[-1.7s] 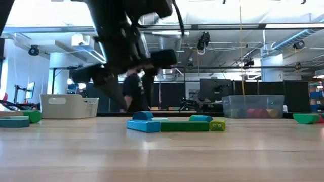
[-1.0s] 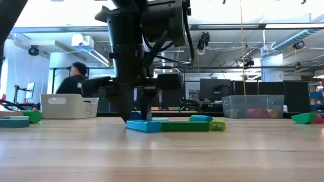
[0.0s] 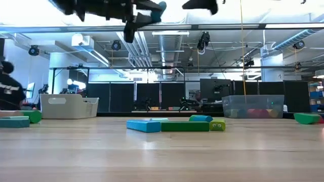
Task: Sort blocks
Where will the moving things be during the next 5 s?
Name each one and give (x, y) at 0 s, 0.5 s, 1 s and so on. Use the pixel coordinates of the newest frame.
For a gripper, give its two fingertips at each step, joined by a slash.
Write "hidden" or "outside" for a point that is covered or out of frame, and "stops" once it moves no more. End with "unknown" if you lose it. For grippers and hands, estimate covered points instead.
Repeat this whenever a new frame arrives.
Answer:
blue cylinder block: (158, 12) (153, 15) (148, 19) (148, 64) (94, 106) (49, 116) (44, 118) (44, 118) (45, 119) (87, 84) (127, 15)
left gripper: (159, 20)/(164, 8) (155, 21)/(158, 11) (151, 22)/(152, 14) (152, 23)/(153, 14) (138, 40)/(141, 36) (93, 68)/(98, 65) (51, 94)/(60, 92) (41, 121)/(47, 117) (36, 127)/(41, 123) (84, 90)/(86, 84) (127, 23)/(128, 10)
right gripper: (182, 8)/(182, 0) (167, 13)/(166, 4) (151, 19)/(150, 9) (148, 20)/(148, 14) (157, 37)/(158, 35) (165, 53)/(164, 49) (167, 56)/(164, 51) (173, 56)/(170, 49) (172, 51)/(168, 42) (172, 65)/(166, 56) (137, 25)/(134, 6)

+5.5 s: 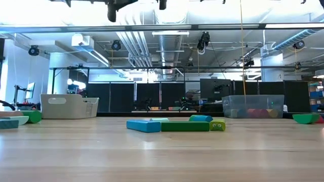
blue cylinder block: hidden hidden hidden hidden hidden (206, 41) (242, 89) (243, 102) (244, 112) stops
left gripper: (138, 1)/(138, 0) (141, 0)/(141, 0) (143, 0)/(143, 0) (146, 0)/(145, 0) (137, 4)/(136, 0) (114, 13)/(116, 1) (105, 18)/(109, 4) (106, 19)/(112, 6) (108, 19)/(114, 6) (105, 15)/(109, 3) (96, 31)/(100, 18)
right gripper: (137, 0)/(137, 0) (140, 0)/(140, 0) (143, 0)/(143, 0) (145, 0)/(145, 0) (162, 9)/(161, 7) (204, 46)/(205, 42) (236, 94)/(247, 94) (238, 104)/(249, 104) (239, 110)/(251, 110) (237, 99)/(253, 99) (234, 91)/(245, 91)

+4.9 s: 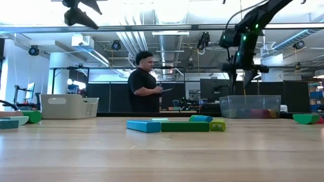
green cylinder block: (29, 117) (29, 117) (29, 117) (29, 117) (29, 117) (29, 117) (29, 117) (29, 117) (28, 117) (44, 106) (88, 71)
left gripper: (98, 29)/(102, 14) (86, 37)/(90, 27) (76, 29)/(79, 28) (73, 36)/(76, 34) (73, 36)/(77, 34) (68, 40)/(71, 38) (27, 77)/(32, 76) (27, 109)/(37, 107) (25, 124)/(34, 120) (44, 110)/(51, 106) (91, 70)/(98, 65)
right gripper: (233, 90)/(245, 89) (237, 98)/(248, 98) (242, 111)/(251, 111) (242, 113)/(251, 113) (243, 114)/(250, 114) (240, 98)/(245, 98) (208, 50)/(212, 49) (202, 42)/(206, 42) (202, 44)/(206, 44) (200, 45)/(204, 45) (190, 39)/(195, 36)

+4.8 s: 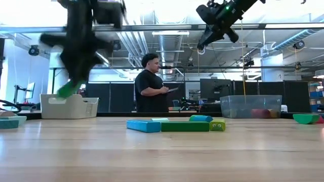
green cylinder block: (70, 88) (114, 45) (150, 11) (156, 10) (194, 35) (234, 75) (246, 101) (246, 109) (245, 111) (244, 112) (243, 113)
left gripper: (75, 86)/(83, 83) (116, 45)/(121, 37) (150, 11)/(152, 0) (155, 10)/(156, 0) (141, 16)/(143, 4) (126, 17)/(129, 4) (124, 16)/(127, 3) (106, 28)/(110, 18) (74, 47)/(80, 42) (43, 66)/(51, 66) (24, 84)/(31, 85)
right gripper: (198, 47)/(202, 47) (177, 27)/(184, 21) (159, 11)/(167, 1) (156, 17)/(157, 6) (194, 42)/(192, 33) (233, 80)/(238, 77) (243, 104)/(253, 103) (237, 100)/(245, 98) (226, 81)/(229, 78) (214, 63)/(213, 58) (211, 53)/(207, 48)

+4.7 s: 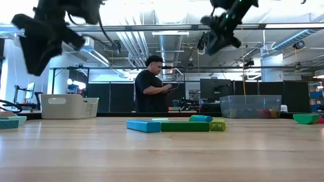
tan wooden cylinder block: (5, 117) (5, 117) (5, 117) (16, 110) (71, 73) (127, 37) (162, 17) (168, 20) (195, 39) (244, 80) (244, 97)
mint half-round block: (13, 121) (14, 121) (16, 121) (20, 121) (35, 120) (51, 120) (60, 120) stops
left gripper: (30, 74)/(39, 76) (20, 91)/(27, 91) (9, 108)/(14, 105) (11, 114)/(15, 109) (69, 78)/(72, 70) (126, 41)/(129, 31) (161, 21)/(164, 8) (160, 21)/(161, 7) (148, 19)/(150, 5) (128, 21)/(132, 9) (124, 25)/(128, 12)
right gripper: (210, 55)/(207, 50) (212, 52)/(207, 47) (214, 49)/(207, 44) (212, 45)/(204, 39) (194, 38)/(188, 27) (176, 32)/(171, 14) (164, 28)/(160, 9) (167, 27)/(164, 14) (193, 44)/(193, 35) (237, 84)/(247, 83) (242, 100)/(249, 99)

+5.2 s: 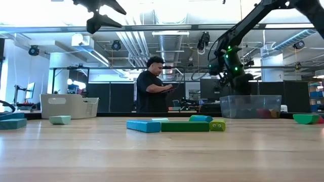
tan wooden cylinder block: (244, 103) (245, 105) (247, 108) (248, 110) (250, 113) stops
mint half-round block: (60, 120) (60, 120) (60, 120) (60, 120) (60, 120) (60, 120) (60, 120) (60, 120) (60, 120) (61, 120) (95, 78)
left gripper: (122, 26)/(127, 14) (121, 27)/(125, 15) (117, 29)/(122, 19) (112, 32)/(117, 23) (107, 36)/(112, 27) (105, 65)/(112, 57) (73, 89)/(82, 85) (55, 102)/(73, 101) (46, 112)/(67, 114) (54, 121)/(71, 125) (90, 78)/(102, 80)
right gripper: (244, 106)/(250, 105) (245, 108)/(251, 106) (241, 103)/(246, 101) (233, 94)/(237, 92) (225, 84)/(228, 82) (191, 62)/(192, 58) (175, 50)/(172, 39) (174, 50)/(172, 39) (173, 48)/(172, 39) (173, 47)/(173, 39) (180, 35)/(181, 31)

